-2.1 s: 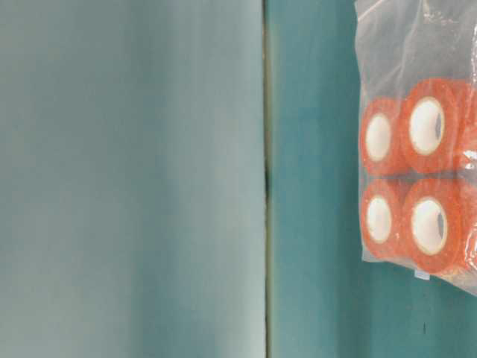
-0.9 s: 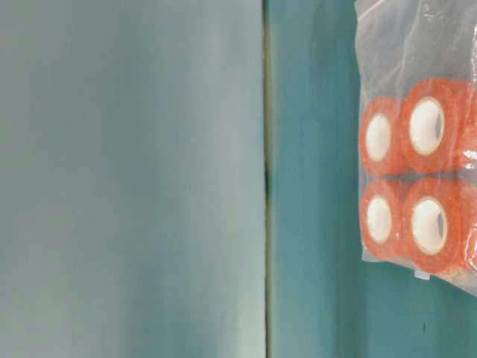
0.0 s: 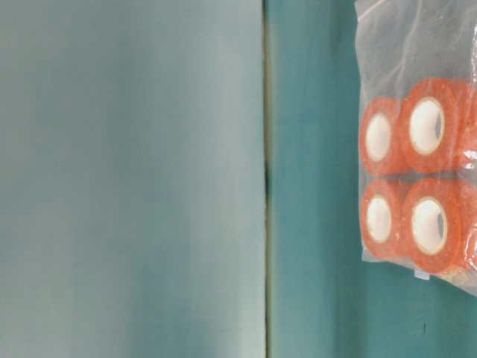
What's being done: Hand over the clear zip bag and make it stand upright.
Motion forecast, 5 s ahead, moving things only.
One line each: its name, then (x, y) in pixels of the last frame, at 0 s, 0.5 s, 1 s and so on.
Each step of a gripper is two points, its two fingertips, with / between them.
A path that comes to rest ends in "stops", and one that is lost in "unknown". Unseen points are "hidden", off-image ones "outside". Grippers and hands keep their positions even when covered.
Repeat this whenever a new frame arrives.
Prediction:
clear zip bag with four red tape rolls: (421, 134) (421, 134) (421, 134) (421, 135) (419, 137) (402, 141) (341, 146) (294, 139) (265, 137) (249, 144) (246, 130)
left gripper: outside (383, 15)/(370, 14) (385, 47)/(375, 44) (395, 39)/(386, 37) (402, 32)/(394, 31) (362, 54)/(356, 52) (250, 88)/(246, 85) (184, 126)/(180, 124) (149, 151)/(146, 149) (138, 151)/(135, 149) (143, 141)/(140, 140)

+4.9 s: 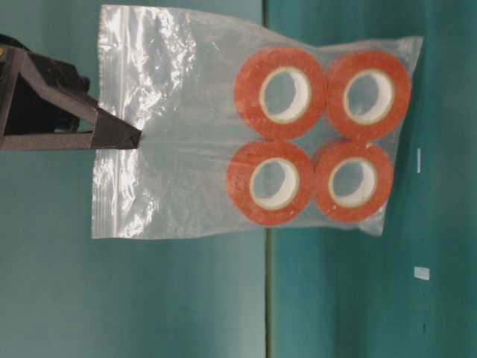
clear zip bag with four red tape rolls: (244, 128) (254, 137) (264, 146) stops
left gripper: (139, 139)/(136, 139) (156, 145)/(153, 144) (173, 150)/(170, 150) (176, 152)/(173, 152) (176, 154)/(173, 154) (176, 156)/(173, 156) (176, 157)/(173, 157) (180, 154)/(177, 154) (184, 152)/(181, 152) (184, 153)/(181, 153) (173, 147)/(175, 149)
right gripper: outside outside outside (267, 357)/(243, 345) (301, 317)/(275, 307) (351, 244)/(322, 248) (363, 193)/(335, 207) (361, 174)/(334, 190) (364, 173)/(341, 188) (365, 172)/(347, 184) (366, 172)/(351, 182)

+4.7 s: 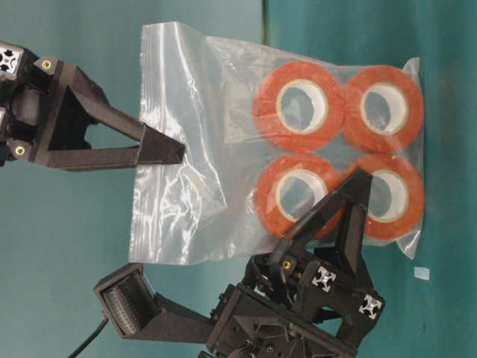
left gripper: (184, 154)/(181, 154) (166, 141)/(170, 146) (143, 115)/(150, 121) (117, 80)/(123, 82) (91, 44)/(96, 44) (84, 13)/(90, 13) (82, 6)/(89, 5) outside outside outside outside

